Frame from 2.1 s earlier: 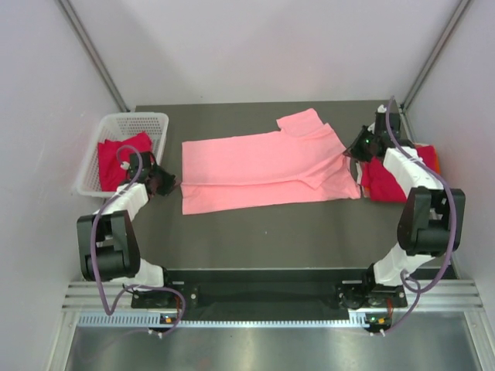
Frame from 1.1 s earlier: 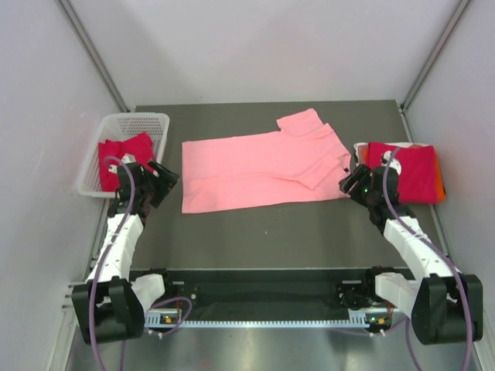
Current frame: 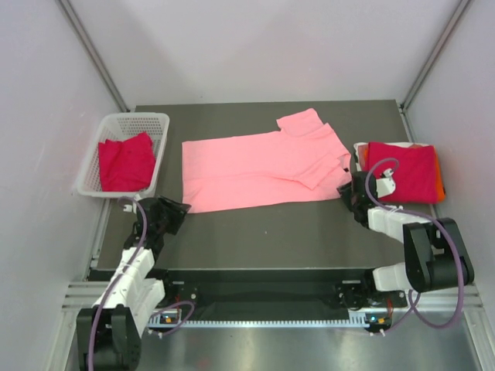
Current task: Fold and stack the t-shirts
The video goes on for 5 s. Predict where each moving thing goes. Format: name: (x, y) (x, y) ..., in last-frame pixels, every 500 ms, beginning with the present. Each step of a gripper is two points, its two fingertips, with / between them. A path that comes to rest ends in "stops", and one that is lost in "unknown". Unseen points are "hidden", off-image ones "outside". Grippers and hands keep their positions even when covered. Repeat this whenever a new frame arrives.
pink t-shirt: (272, 167) (272, 167) (273, 167) (273, 168) (275, 169) (276, 170) (275, 188) (275, 189) (275, 189) (275, 189) (275, 184)
robot's left gripper: (183, 218)/(189, 206) (186, 217)/(191, 209) (187, 218)/(191, 211) (192, 210)/(192, 210) (189, 195)/(189, 195) (184, 200)/(184, 200) (182, 217)/(182, 217) (182, 222)/(182, 222) (182, 222)/(182, 222) (182, 222)/(182, 222) (182, 217)/(182, 217)
robot's right gripper: (342, 187)/(347, 196) (348, 188)/(348, 188) (350, 194)/(350, 194) (349, 195)/(349, 195) (352, 182)/(352, 182) (354, 198)/(354, 198) (356, 220)/(358, 222) (355, 219)/(361, 226) (352, 226)/(359, 235) (354, 222)/(354, 222) (360, 200)/(360, 200)

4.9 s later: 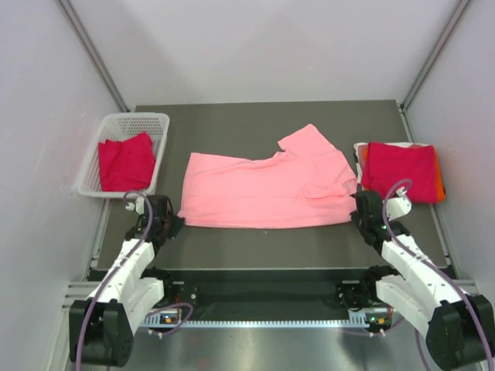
pink t-shirt: (275, 189) (278, 175) (279, 195) (279, 198) stops
robot's left gripper: (183, 222)/(183, 222) (172, 181)/(172, 181) (177, 217)/(177, 217) (178, 224)/(178, 224) (173, 233)/(183, 222) (172, 201)/(185, 189) (183, 178)/(198, 168) (185, 174)/(202, 163) (192, 173)/(208, 163) stops
robot's right gripper: (359, 213)/(359, 213) (369, 168)/(369, 168) (362, 227)/(362, 227) (361, 232)/(361, 232) (360, 227)/(367, 236) (353, 180)/(363, 185) (325, 128)/(337, 130) (314, 124)/(332, 127) (310, 132)/(322, 133) (311, 135)/(313, 135) (313, 135)/(313, 135)

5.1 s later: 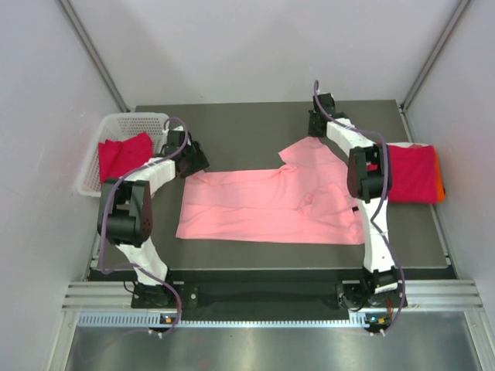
robot's left gripper: (193, 172)/(208, 165) (192, 173)/(202, 169) (190, 175)/(202, 171) (192, 167)/(205, 163) (194, 173)/(201, 171) (194, 171)/(194, 171) (191, 160)/(191, 160) (186, 157)/(186, 157) (187, 156)/(187, 156) (187, 163)/(187, 163) (185, 168)/(185, 168)
robot's right gripper: (313, 135)/(313, 135) (313, 135)/(313, 135) (312, 135)/(312, 135) (312, 136)/(312, 136) (313, 136)/(313, 136) (313, 136)/(313, 136) (320, 137)/(320, 137) (329, 128)/(329, 128) (332, 124)/(332, 124) (337, 131)/(337, 131) (339, 150)/(339, 150)

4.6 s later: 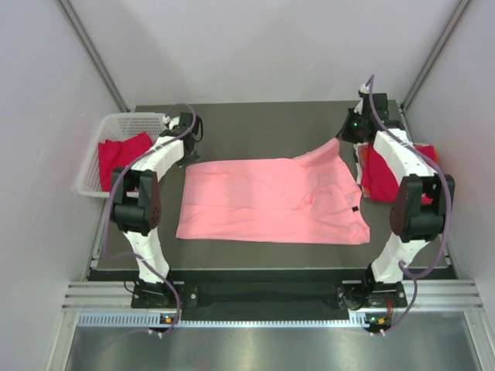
pink t-shirt: (275, 200) (274, 202) (274, 203) (274, 204) (274, 209) (274, 212) stops
robot's left gripper: (185, 165)/(185, 165) (187, 167)/(187, 167) (189, 159)/(189, 159) (186, 169)/(186, 169) (183, 174)/(183, 174) (181, 181)/(181, 181) (181, 193)/(181, 193) (169, 202)/(188, 193) (191, 190)/(207, 184) (194, 192)/(210, 188) (191, 198)/(207, 194)
robot's right gripper: (338, 137)/(338, 137) (343, 155)/(343, 155) (356, 147)/(356, 147) (361, 156)/(361, 156) (359, 168)/(359, 168) (360, 181)/(360, 181) (356, 204)/(357, 204) (352, 201)/(366, 209) (319, 200)/(332, 203) (311, 199)/(322, 201) (312, 202)/(314, 202)

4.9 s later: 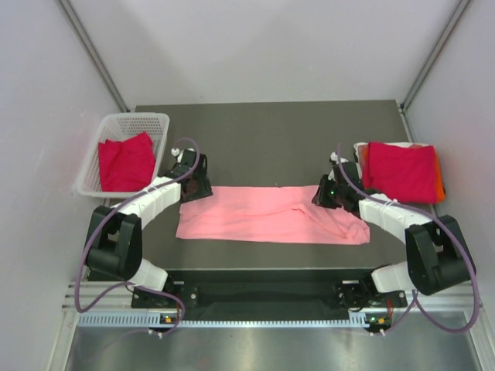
robot's right gripper: (313, 201)/(316, 201) (309, 204)/(312, 204) (312, 198)/(319, 198) (315, 200)/(318, 201) (313, 204)/(313, 204) (311, 203)/(317, 204) (308, 201)/(319, 202) (299, 205)/(308, 206) (301, 225)/(308, 226) (324, 219)/(333, 222) (343, 226)/(353, 231)

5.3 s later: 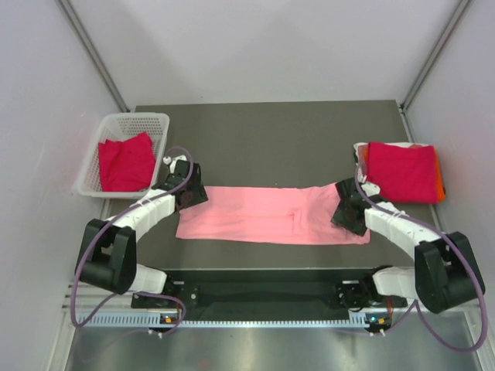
pink t-shirt: (275, 215) (263, 197) (255, 182) (255, 182) (255, 182) (256, 182) (262, 182) (272, 189) (275, 192) stops
robot's left gripper: (186, 204)/(202, 198) (186, 203)/(201, 197) (187, 204)/(203, 199) (204, 206)/(221, 204) (224, 224)/(240, 228) (225, 231)/(236, 233) (243, 237)/(243, 237) (289, 252)/(296, 256) (274, 239)/(293, 245) (222, 225)/(241, 224) (224, 230)/(238, 228)
robot's right gripper: (339, 224)/(354, 230) (319, 179)/(331, 183) (298, 147)/(317, 151) (305, 141)/(324, 145) (317, 158)/(328, 164) (322, 147)/(323, 148) (319, 136)/(334, 145) (326, 133)/(345, 145) (327, 150)/(346, 161) (319, 157)/(336, 167) (308, 144)/(323, 153)

